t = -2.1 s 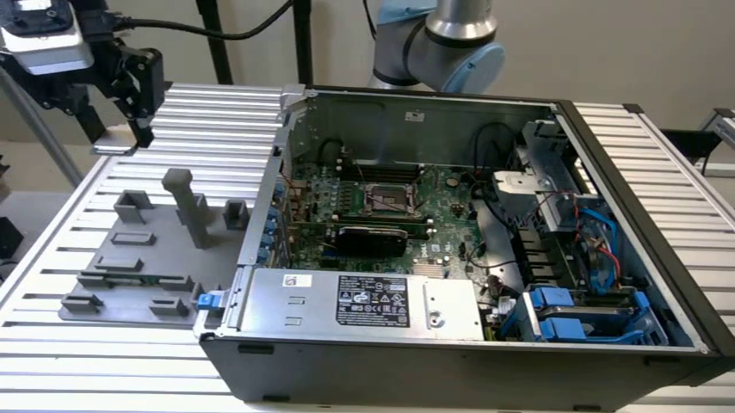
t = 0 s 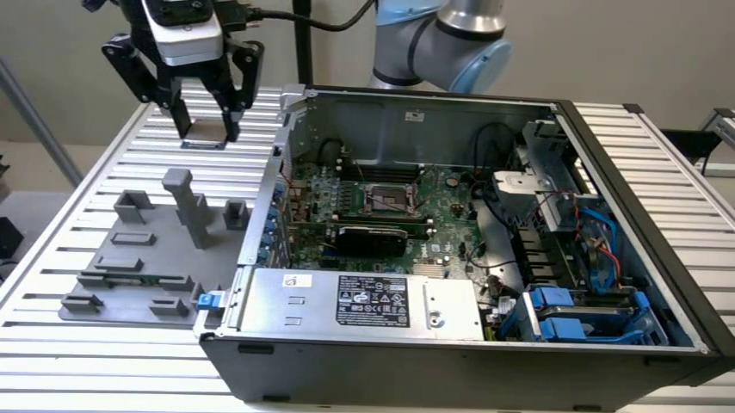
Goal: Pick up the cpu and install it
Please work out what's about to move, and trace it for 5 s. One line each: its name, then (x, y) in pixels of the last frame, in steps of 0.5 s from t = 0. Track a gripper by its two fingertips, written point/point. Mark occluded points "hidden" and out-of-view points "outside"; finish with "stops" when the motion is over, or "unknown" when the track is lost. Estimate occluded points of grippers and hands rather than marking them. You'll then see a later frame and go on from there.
square silver CPU: (206, 135) (227, 134) (249, 132) (271, 131) (291, 128) (309, 124) (326, 119) (341, 115) (353, 111) (366, 109) (379, 109)
gripper: (233, 141)/(192, 139) (254, 141)/(213, 139) (275, 141)/(234, 139) (296, 139)/(255, 137) (315, 136)/(275, 134) (331, 132)/(292, 130) (347, 127)/(308, 125) (360, 122)/(323, 120) (372, 117)/(336, 115) (384, 115)/(349, 113) (395, 115)/(361, 113)

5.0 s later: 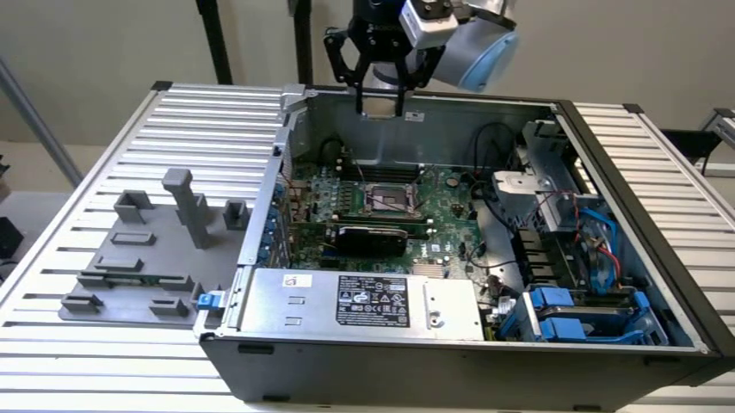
square silver CPU: (379, 109) (391, 113) (401, 118) (403, 121) stops
gripper: (395, 115)/(361, 113) (409, 118)/(376, 117) (418, 124)/(385, 122) (419, 129)/(387, 127) stops

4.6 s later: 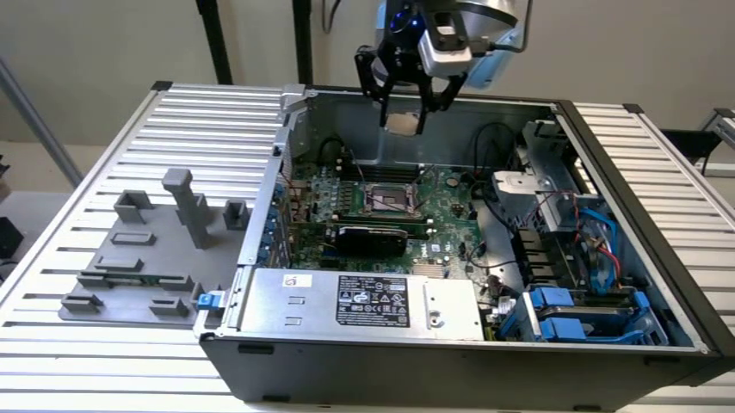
square silver CPU: (402, 124) (400, 126) (399, 127) (399, 130) (397, 133) (397, 135) (396, 136) stops
gripper: (417, 132)/(386, 126) (417, 134)/(386, 127) (416, 136)/(386, 127) (415, 140)/(387, 128) (413, 142)/(387, 130) (412, 145)/(388, 131) (410, 148)/(389, 132) (409, 150)/(389, 133) (407, 152)/(390, 135) stops

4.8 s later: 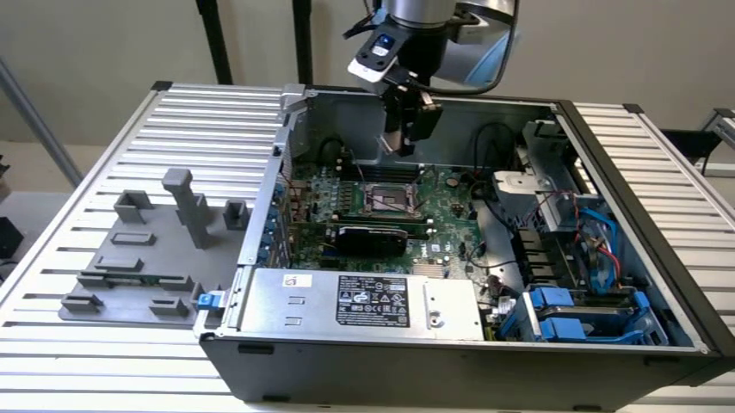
square silver CPU: (395, 141) (395, 143) (395, 144) (395, 147) (395, 149) (395, 152) (395, 156) (395, 161) (394, 166) (393, 170) (393, 174)
gripper: (405, 155)/(392, 137) (403, 157)/(393, 138) (401, 159)/(394, 140) (399, 161)/(395, 142) (398, 163)/(395, 144) (397, 166)/(395, 147) (396, 171)/(395, 151) (397, 175)/(396, 155) (397, 178)/(395, 159) (396, 183)/(395, 163) (396, 187)/(395, 167)

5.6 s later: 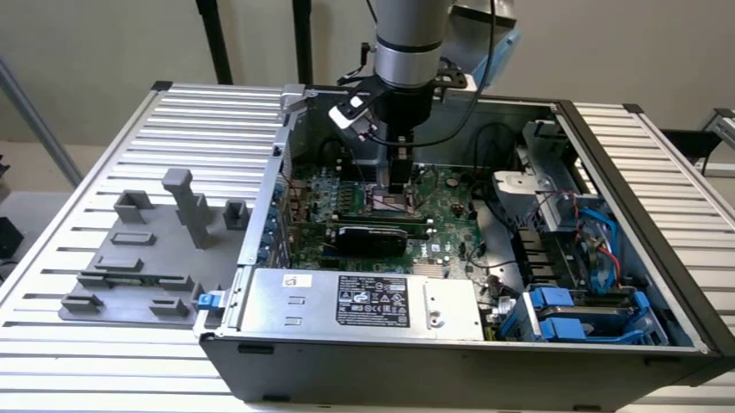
square silver CPU: (393, 179) (393, 183) (393, 187) (393, 192) stops
gripper: (395, 192)/(394, 172) (395, 196)/(394, 176) (395, 199)/(393, 179) (394, 203)/(393, 183) (394, 206)/(392, 187) stops

